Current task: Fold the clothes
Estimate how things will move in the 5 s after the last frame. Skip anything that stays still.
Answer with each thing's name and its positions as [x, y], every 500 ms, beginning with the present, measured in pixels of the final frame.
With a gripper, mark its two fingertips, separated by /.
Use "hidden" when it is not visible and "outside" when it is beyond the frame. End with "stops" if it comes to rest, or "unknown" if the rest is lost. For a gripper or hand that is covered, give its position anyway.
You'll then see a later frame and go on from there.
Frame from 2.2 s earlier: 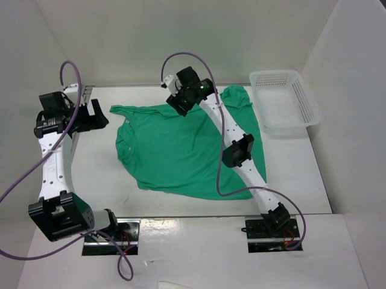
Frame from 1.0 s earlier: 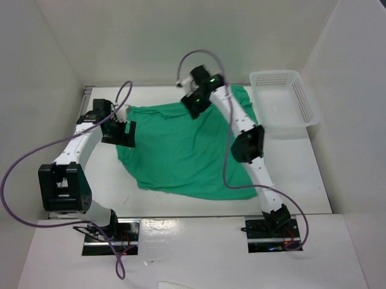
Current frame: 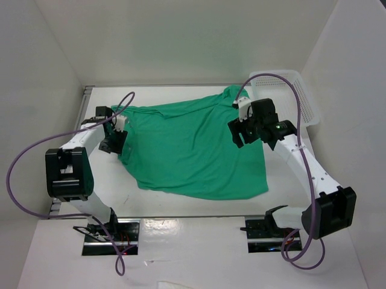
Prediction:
green tank top: [194, 146] [194, 146] [191, 147] [177, 153] [177, 153] [177, 153] [177, 153] [170, 154] [160, 157] stops
robot's left gripper: [111, 152]/[121, 154] [117, 157]/[125, 158] [108, 158]/[108, 158] [85, 162]/[100, 165] [93, 158]/[95, 158] [91, 159]/[93, 158] [90, 160]/[90, 160] [73, 168]/[73, 168] [46, 154]/[54, 155] [58, 169]/[70, 170] [61, 167]/[75, 168]
robot's right gripper: [233, 140]/[247, 132] [233, 140]/[246, 132] [232, 141]/[246, 132] [232, 140]/[246, 131] [230, 141]/[243, 132] [228, 143]/[241, 133] [227, 143]/[240, 134] [227, 143]/[240, 134] [227, 143]/[240, 133] [222, 150]/[233, 139] [210, 176]/[216, 162]

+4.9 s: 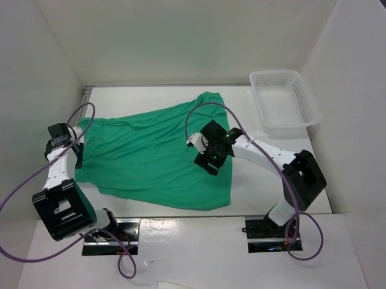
green tank top: [160, 157] [160, 157] [161, 155] [163, 155] [164, 155] [165, 155] [165, 155] [165, 155] [171, 157] [184, 158] [183, 158]
robot's left gripper: [60, 166]/[74, 167] [64, 170]/[78, 171] [67, 173]/[81, 174] [69, 172]/[82, 173] [71, 173]/[85, 174] [74, 176]/[88, 177] [77, 178]/[91, 179] [78, 177]/[91, 178] [85, 157]/[98, 159] [108, 129]/[119, 132] [104, 137]/[116, 139]
robot's right gripper: [210, 174]/[216, 160] [211, 193]/[214, 179] [213, 188]/[214, 186] [222, 179]/[222, 179] [223, 186]/[224, 175] [198, 140]/[204, 126] [212, 136]/[220, 125] [214, 138]/[223, 127] [229, 161]/[236, 148] [215, 187]/[216, 170] [224, 159]/[231, 143]

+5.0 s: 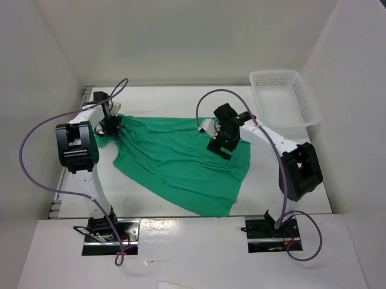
green tank top: [183, 158] [183, 158] [182, 159] [177, 160] [173, 161] [171, 162] stops
robot's left gripper: [104, 137]/[116, 139] [104, 138]/[115, 140] [105, 131]/[116, 133] [117, 122]/[128, 125] [134, 110]/[143, 113] [157, 112]/[166, 117] [158, 110]/[171, 116] [80, 78]/[99, 80] [121, 143]/[135, 143] [127, 139]/[142, 141] [130, 144]/[140, 147]
robot's right gripper: [224, 159]/[231, 143] [230, 159]/[237, 145] [226, 167]/[231, 152] [214, 186]/[213, 168] [198, 198]/[195, 180] [177, 204]/[174, 186] [169, 208]/[166, 189] [176, 176]/[177, 154] [190, 143]/[201, 134] [182, 140]/[193, 131] [183, 146]/[191, 138]

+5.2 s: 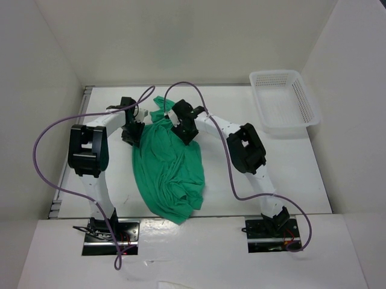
green tank top: [168, 163] [180, 158] [186, 156] [188, 154] [189, 153] stops
robot's left gripper: [133, 145]/[138, 146] [133, 144]/[136, 145] [131, 143]/[135, 144] [128, 135]/[133, 136] [118, 120]/[133, 123] [147, 99]/[159, 102] [151, 117]/[163, 119] [153, 114]/[164, 116] [158, 114]/[165, 115] [156, 105]/[156, 105] [138, 82]/[144, 83]
robot's right gripper: [186, 144]/[190, 140] [222, 138]/[229, 133] [231, 138]/[240, 132] [248, 138]/[261, 133] [241, 127]/[255, 120] [225, 123]/[237, 116] [225, 128]/[236, 121] [224, 130]/[235, 123] [223, 131]/[235, 125] [223, 131]/[234, 125] [222, 128]/[234, 122]

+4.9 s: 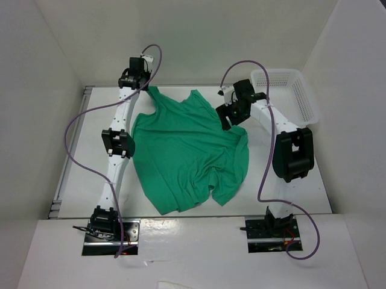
green tank top: [188, 151] [188, 151] [188, 151] [188, 151] [188, 151] [188, 151] [186, 151] [184, 153] [180, 155] stops
robot's left gripper: [142, 85]/[146, 86] [131, 83]/[145, 87] [126, 105]/[137, 107] [125, 113]/[137, 113] [127, 157]/[142, 160] [131, 159]/[145, 163] [130, 161]/[135, 163] [109, 161]/[114, 162] [101, 162]/[105, 164] [108, 136]/[118, 140] [137, 142]/[143, 144]
robot's right gripper: [223, 129]/[235, 122] [218, 127]/[229, 120] [215, 122]/[225, 116] [217, 120]/[228, 113] [222, 141]/[233, 133] [223, 158]/[233, 148] [231, 169]/[239, 158] [245, 167]/[254, 155] [256, 171]/[264, 159] [237, 147]/[244, 133] [222, 143]/[226, 137]

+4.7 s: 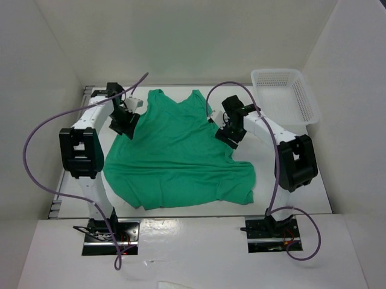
robot's left gripper: [123, 135]/[133, 138] [136, 144]/[142, 145] [136, 145]/[142, 146] [136, 145]/[142, 146] [137, 145]/[142, 146] [138, 145]/[143, 146] [139, 146]/[144, 147] [139, 146]/[144, 147] [136, 135]/[141, 136] [126, 125]/[133, 127] [120, 113]/[130, 115]
robot's right gripper: [232, 148]/[239, 136] [214, 137]/[217, 132] [213, 141]/[217, 136] [212, 141]/[216, 136] [216, 136]/[216, 136] [240, 121]/[240, 121] [246, 121]/[246, 121] [256, 121]/[258, 120] [236, 114]/[248, 107] [224, 137]/[236, 129] [224, 152]/[236, 143]

